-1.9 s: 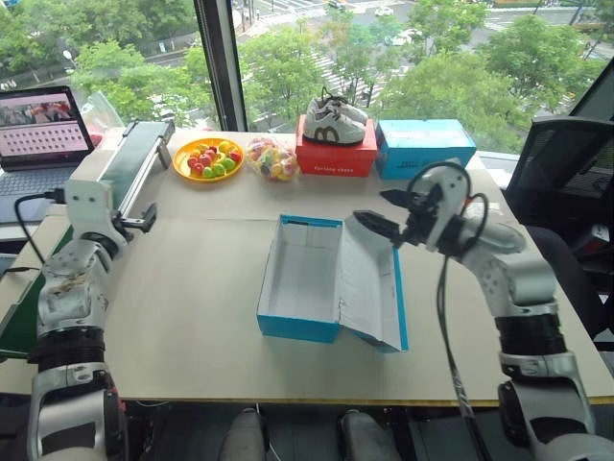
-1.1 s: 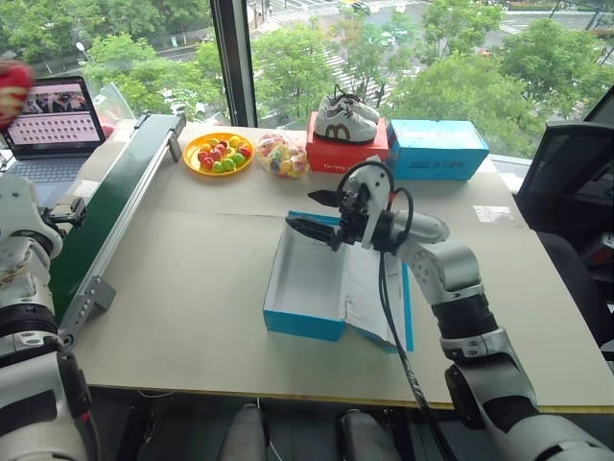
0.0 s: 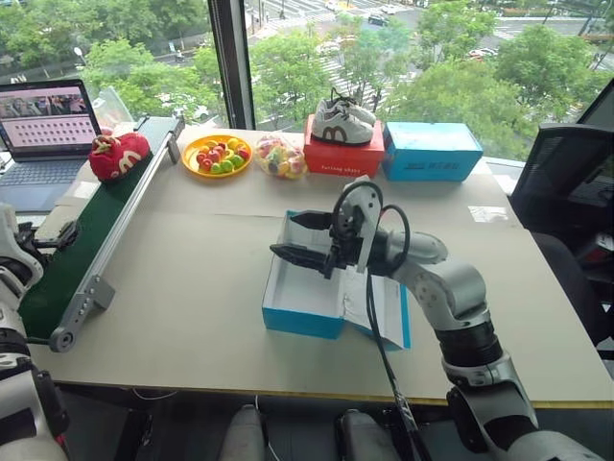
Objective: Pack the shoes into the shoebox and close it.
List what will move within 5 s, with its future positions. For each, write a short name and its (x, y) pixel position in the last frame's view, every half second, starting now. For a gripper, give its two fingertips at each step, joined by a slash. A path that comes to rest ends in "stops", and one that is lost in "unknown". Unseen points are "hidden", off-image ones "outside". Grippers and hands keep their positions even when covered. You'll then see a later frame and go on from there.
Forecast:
red shoe: (120, 156) (95, 187) (70, 219) (55, 238) (137, 198) (274, 159) (313, 162) (319, 167) (330, 247) (341, 282) (330, 285)
blue shoebox with hinged lid: (332, 279) (332, 279) (332, 279) (332, 279) (338, 279) (330, 279) (327, 279) (326, 279) (337, 281) (352, 288) (344, 292)
left gripper: (77, 222)/(29, 223) (73, 239)/(26, 239) (66, 253)/(20, 252) (68, 258)/(30, 252) (155, 213)/(134, 204) (280, 186)/(260, 178) (315, 191)/(296, 182) (290, 206)/(262, 191) (264, 283)/(245, 252) (260, 311)/(244, 275) (255, 308)/(238, 273)
right gripper: (270, 248)/(290, 218) (275, 248)/(295, 218) (280, 249)/(299, 219) (282, 247)/(302, 218) (290, 226)/(311, 207) (313, 187)/(330, 181) (330, 169)/(342, 166) (336, 168)/(347, 165) (344, 244)/(351, 239) (348, 280)/(357, 273) (327, 258)/(348, 245)

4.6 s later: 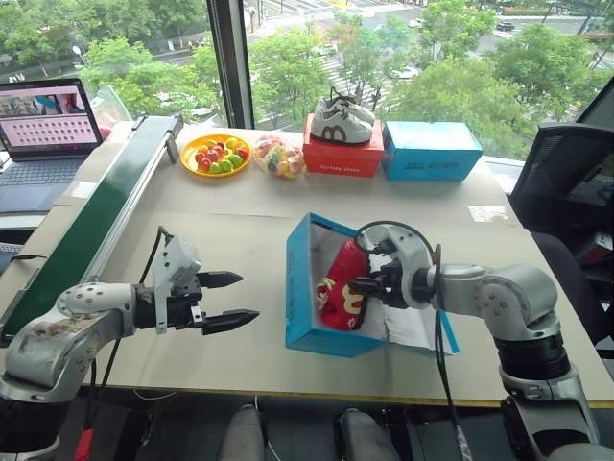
red shoe: (343, 285) (326, 285) (326, 285) (326, 285) (326, 285) (326, 285) (326, 285) (328, 285) (330, 286) (322, 284) (322, 284)
red shoe: hidden hidden hidden hidden (127, 149) (107, 179) (87, 210) (79, 228) (203, 166) (304, 193) (318, 192)
blue shoebox with hinged lid: (355, 290) (342, 293) (342, 293) (342, 293) (342, 293) (342, 293) (342, 293) (344, 293) (345, 294) (339, 292) (339, 292)
left gripper: (260, 313)/(244, 278) (254, 306)/(237, 272) (206, 271)/(178, 248) (148, 228)/(107, 218) (108, 199)/(59, 195) (97, 201)/(53, 198) (90, 207)/(49, 206) (90, 241)/(68, 227) (207, 177)/(194, 172) (302, 201)/(285, 197) (318, 202)/(299, 197)
right gripper: (348, 284)/(358, 277) (321, 252)/(345, 237) (296, 253)/(319, 232) (274, 255)/(294, 228) (263, 252)/(283, 221) (272, 248)/(294, 218) (281, 246)/(304, 218) (287, 248)/(310, 219) (281, 210)/(308, 199) (310, 189)/(323, 185) (320, 189)/(332, 186)

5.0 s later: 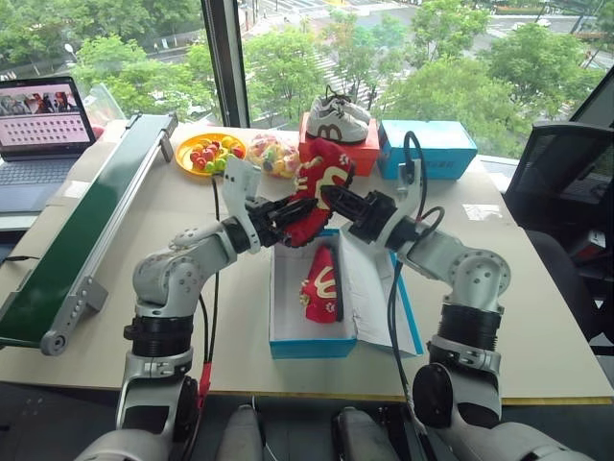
red shoe: (322, 284) (322, 284) (322, 284) (320, 275) (323, 270) (320, 270) (315, 269) (321, 269) (331, 269) (326, 267) (328, 264)
red shoe: (318, 192) (307, 238) (305, 284) (300, 283) (302, 274) (298, 274) (290, 277) (297, 277) (308, 277) stops
blue shoebox with hinged lid: (339, 292) (339, 292) (339, 292) (339, 281) (343, 274) (340, 273) (332, 273) (339, 274) (349, 274) (345, 272) (343, 264)
left gripper: (318, 202)/(299, 197) (260, 246)/(238, 226) (258, 263)/(236, 239) (262, 264)/(239, 241) (254, 274)/(232, 248) (251, 277)/(229, 250) (251, 279)/(230, 252) (257, 280)/(240, 250) (265, 280)/(252, 249) (265, 279)/(254, 246) (260, 278)/(250, 245)
right gripper: (320, 189)/(332, 186) (312, 230)/(322, 225) (309, 278)/(320, 272) (301, 285)/(316, 276) (303, 239)/(324, 223) (303, 248)/(320, 232) (298, 277)/(307, 267) (331, 306)/(339, 299) (372, 338)/(380, 333) (371, 342)/(378, 339) (386, 295)/(392, 290)

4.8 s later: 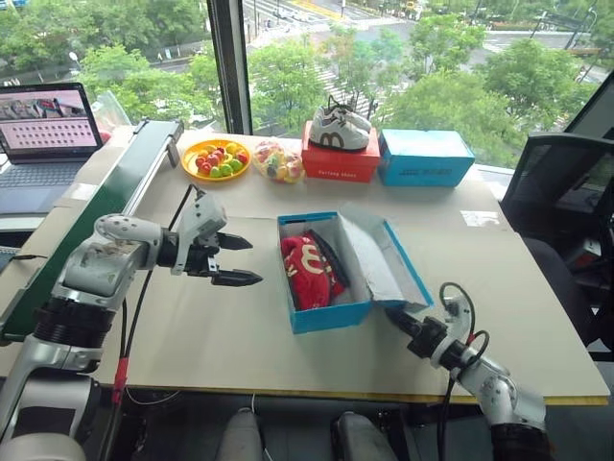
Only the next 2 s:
blue shoebox with hinged lid: (346, 270) (337, 255) (318, 253) (306, 255) (306, 255)
left gripper: (263, 279)/(253, 246) (257, 276)/(246, 244) (257, 281)/(244, 248) (257, 294)/(241, 263) (255, 301)/(237, 270)
right gripper: (385, 309)/(390, 305) (389, 273)/(395, 268) (337, 258)/(343, 253) (292, 256)/(298, 250) (287, 255)/(293, 250)

